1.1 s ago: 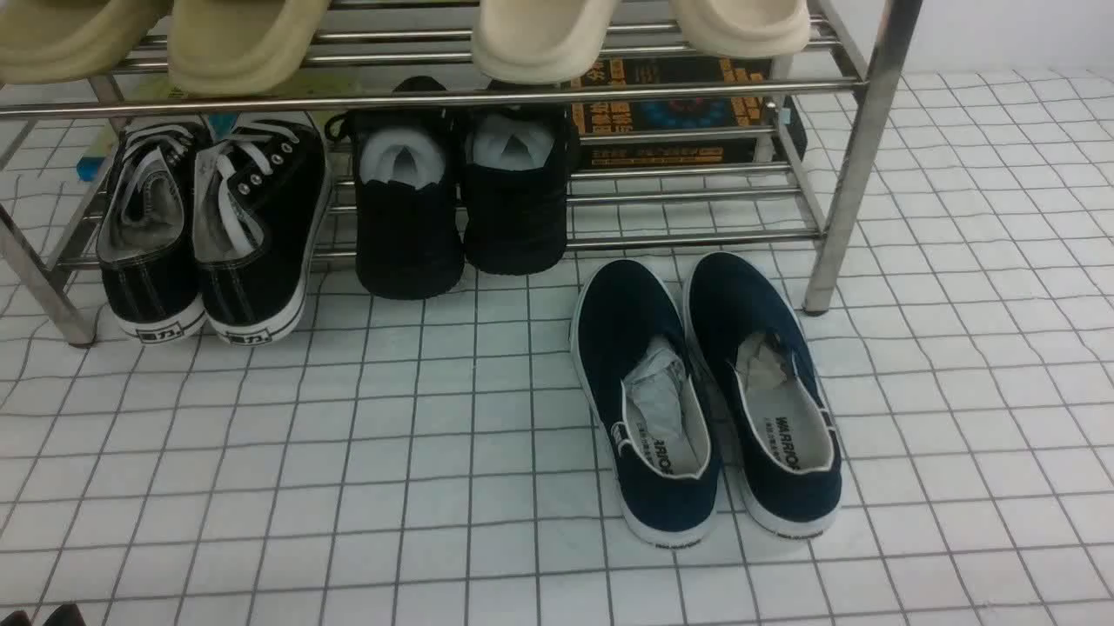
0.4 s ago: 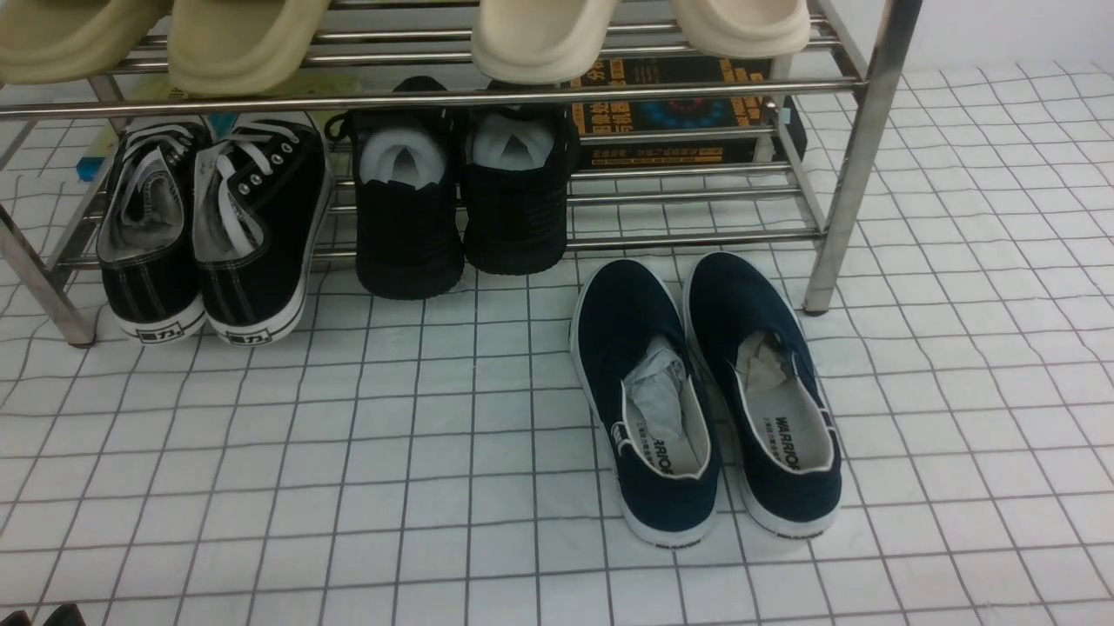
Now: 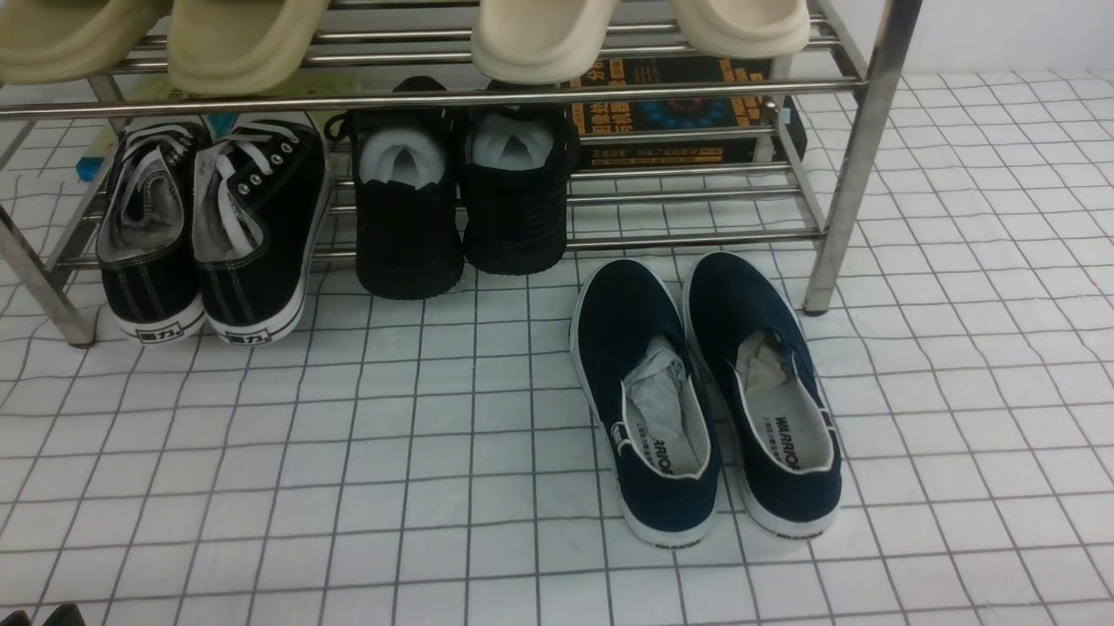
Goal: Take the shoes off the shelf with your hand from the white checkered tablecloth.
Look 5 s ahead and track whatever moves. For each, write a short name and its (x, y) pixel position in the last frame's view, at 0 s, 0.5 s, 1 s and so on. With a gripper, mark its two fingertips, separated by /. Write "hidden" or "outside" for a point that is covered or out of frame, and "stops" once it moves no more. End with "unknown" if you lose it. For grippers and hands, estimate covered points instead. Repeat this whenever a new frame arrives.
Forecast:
black canvas sneaker with white laces: (153, 224) (153, 224) (153, 224) (153, 224) (153, 224) (150, 226) (112, 273) (64, 371) (63, 448) (63, 486) (63, 487)
robot's left gripper: outside (134, 617)/(137, 588) (77, 454)/(77, 454) outside (54, 254)/(77, 234) (72, 302)/(122, 256) (81, 302)/(83, 301) outside outside outside (147, 253)/(198, 221)

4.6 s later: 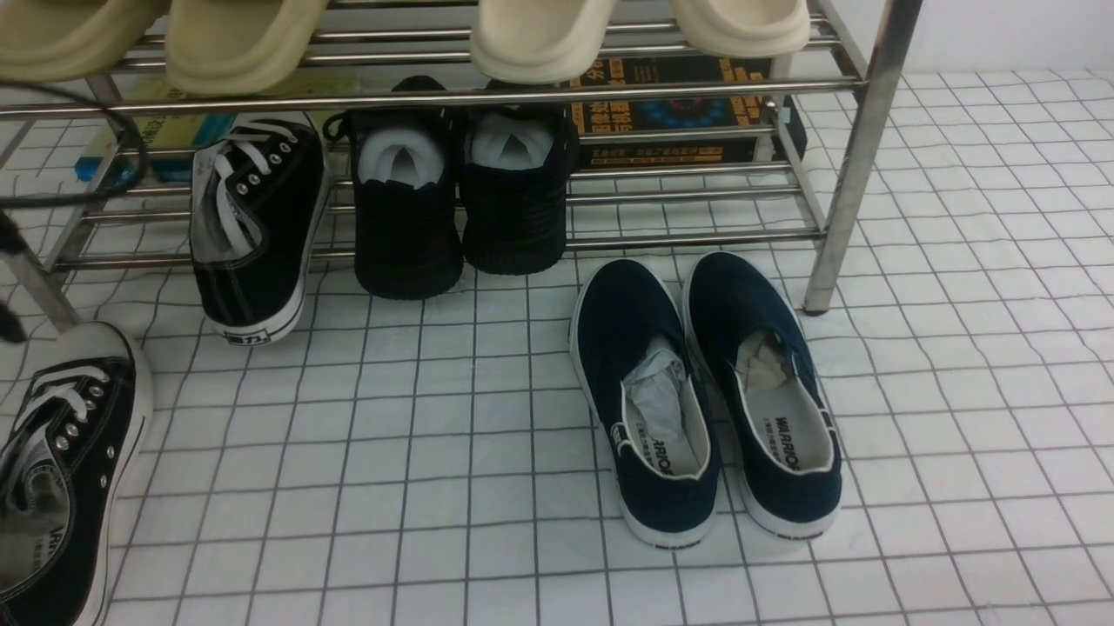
black canvas sneaker with white laces: (259, 223) (258, 225) (251, 244) (219, 348) (195, 460) (196, 466) stops
robot's left gripper: outside/(14, 332) (174, 257)/(223, 227) (210, 286)/(215, 283) (106, 411)/(109, 410) (98, 513)/(101, 511) (83, 517)/(111, 506) outside/(20, 499) (63, 498)/(64, 498) (26, 520)/(29, 520) outside outside

